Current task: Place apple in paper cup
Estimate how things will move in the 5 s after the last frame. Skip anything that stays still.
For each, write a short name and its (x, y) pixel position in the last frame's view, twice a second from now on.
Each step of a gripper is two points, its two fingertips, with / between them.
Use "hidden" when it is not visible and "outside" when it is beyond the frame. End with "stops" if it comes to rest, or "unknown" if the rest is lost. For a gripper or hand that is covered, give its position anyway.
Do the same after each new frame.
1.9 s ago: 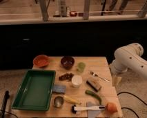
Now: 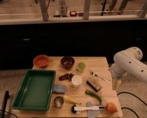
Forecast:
robot's right gripper: (114, 89)/(109, 72) (113, 92)/(107, 75) (110, 95)/(104, 78) (111, 97)/(104, 79) (114, 100)/(107, 83) (115, 105)/(108, 88) (117, 111)/(109, 92) (116, 114)/(109, 95) (115, 117)/(109, 97) outside/(110, 99) (114, 115)/(111, 104)

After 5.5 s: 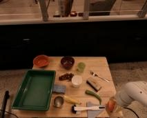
red-orange apple: (112, 106) (110, 102) (108, 98) (105, 95) (103, 91) (101, 87) (99, 86) (97, 85) (95, 85) (93, 84) (91, 83)
robot's right gripper: (114, 107)/(113, 106) (114, 102)/(113, 101) (113, 96)/(112, 95) (111, 92)/(110, 91) (107, 90)/(107, 89) (101, 87)/(101, 86) (96, 87)/(94, 83) (92, 86)/(90, 83) (89, 84)/(88, 83) (86, 83)/(85, 82) (84, 82)/(84, 81)

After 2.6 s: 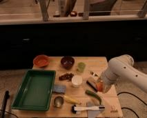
red-orange apple: (101, 87) (99, 86) (97, 85) (94, 84) (92, 84) (90, 83) (88, 82) (86, 82) (84, 81) (82, 80) (79, 80)
robot's right gripper: (100, 87)/(99, 85) (96, 87)/(94, 83) (91, 85)/(90, 83) (88, 84)/(88, 83) (86, 83)/(85, 82) (84, 82)/(83, 81) (82, 81)/(81, 80) (80, 81)/(80, 80) (79, 81)/(78, 80) stops

